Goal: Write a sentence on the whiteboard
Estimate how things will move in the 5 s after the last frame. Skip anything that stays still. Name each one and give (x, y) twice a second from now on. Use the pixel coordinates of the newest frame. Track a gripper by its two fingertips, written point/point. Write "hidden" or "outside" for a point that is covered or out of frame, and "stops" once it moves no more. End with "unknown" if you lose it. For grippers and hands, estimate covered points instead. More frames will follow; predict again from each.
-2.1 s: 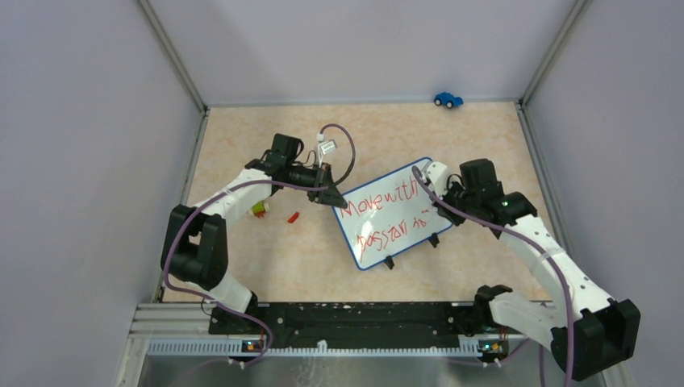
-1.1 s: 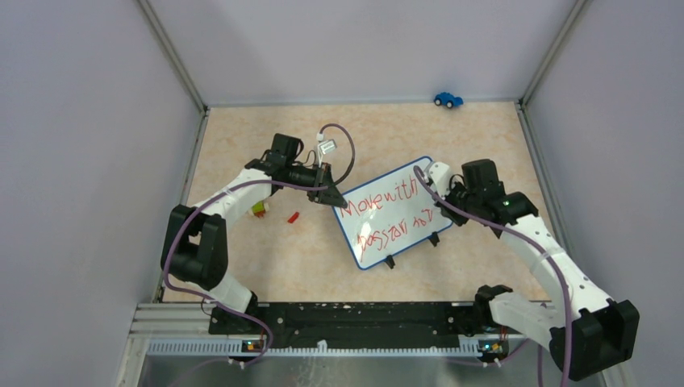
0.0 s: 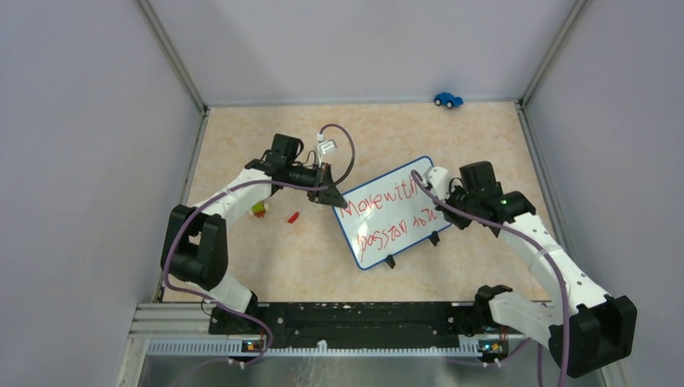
white marker pen: (444, 210) (446, 203) (446, 207) (446, 210) (437, 201) (422, 184) (418, 160) (414, 154) (414, 153) (411, 154) (408, 152)
red marker cap: (293, 217) (293, 217) (293, 217) (293, 217) (293, 217) (293, 217) (293, 217) (293, 217) hidden hidden (294, 182)
robot's left gripper: (347, 204)/(347, 204) (347, 204)/(347, 204) (347, 204)/(347, 204) (347, 204)/(347, 204) (348, 206)/(348, 206) (339, 204)/(347, 213) (283, 154)/(300, 168) (276, 221)/(287, 230) (284, 217)/(294, 226) (290, 216)/(295, 221) (292, 209)/(292, 209)
robot's right gripper: (448, 216)/(449, 215) (447, 206)/(448, 205) (449, 216)/(450, 215) (451, 217)/(451, 216) (441, 207)/(441, 206) (425, 185)/(426, 184) (420, 160)/(421, 159) (416, 155)/(417, 154) stops

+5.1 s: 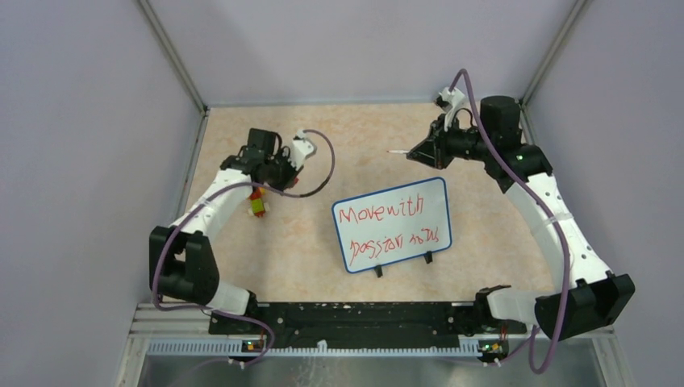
white marker pen: (407, 152) (389, 159) (378, 183) (373, 193) (373, 196) (373, 198) (376, 197) (371, 187) (367, 174) (364, 168) (361, 170)
red marker cap: (294, 182) (319, 160) (345, 192) (347, 199) (348, 200) (350, 202) (355, 200) (353, 190) (351, 177) (349, 170) (346, 171)
robot's left gripper: (293, 185)/(293, 185) (326, 164)/(326, 164) (345, 198)/(345, 198) (344, 201)/(344, 201) (346, 203)/(346, 203) (348, 205)/(348, 205) (354, 203)/(354, 203) (360, 184)/(363, 196) (325, 154)/(332, 170) (329, 170)/(328, 176) (343, 175)/(342, 182)
robot's right gripper: (409, 153)/(410, 152) (392, 160)/(392, 160) (382, 185)/(382, 185) (381, 193)/(381, 192) (379, 196)/(379, 195) (377, 198)/(377, 197) (372, 198)/(372, 198) (369, 192)/(369, 191) (375, 174)/(375, 173) (374, 167)/(374, 166) (372, 169)/(371, 169)

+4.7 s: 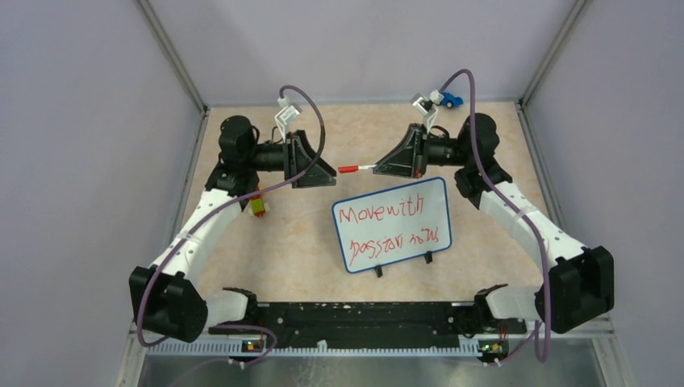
white marker pen: (362, 168) (359, 172) (362, 176) (363, 179) (363, 182) (362, 183) (362, 187) (361, 195) (354, 191) (310, 157) (288, 210)
red marker cap: (347, 169) (345, 173) (346, 179) (347, 182) (348, 185) (347, 187) (347, 190) (346, 197) hidden (294, 173) (279, 224)
robot's left gripper: (337, 173)/(336, 180) (345, 176)/(344, 182) (347, 179)/(346, 180) (351, 184)/(351, 184) (352, 185)/(352, 186) (352, 186)/(352, 187) (349, 161)/(353, 180) (356, 184)/(358, 198) (354, 190)/(354, 190) (304, 161)/(304, 161) (288, 224)/(288, 224)
robot's right gripper: (373, 168)/(373, 167) (370, 172)/(370, 171) (367, 178)/(367, 177) (366, 183)/(366, 182) (364, 184)/(364, 184) (364, 185)/(364, 184) (366, 187)/(366, 186) (361, 194)/(361, 194) (361, 191)/(362, 186) (394, 159)/(401, 150) (434, 160)/(446, 153)

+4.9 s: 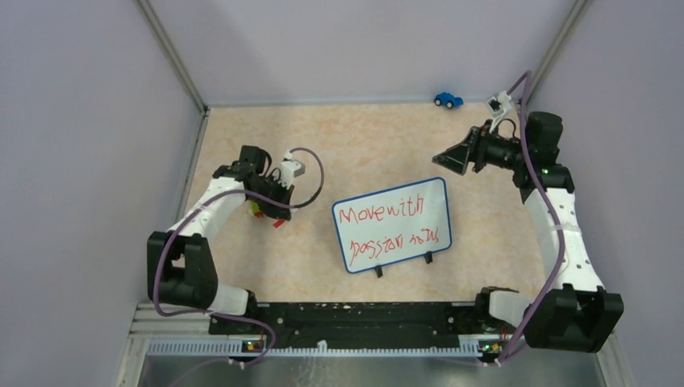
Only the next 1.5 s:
white marker pen: (289, 208) (287, 221) (291, 227) (295, 229)
red marker cap: (279, 222) (277, 234) (279, 241) (282, 243)
robot's left gripper: (289, 217)/(289, 217) (285, 233)/(287, 234) (277, 224)/(294, 238) (279, 157)/(301, 169)
robot's right gripper: (433, 157)/(444, 151) (434, 170)/(446, 163) (434, 171)/(447, 163) (439, 161)/(455, 152)

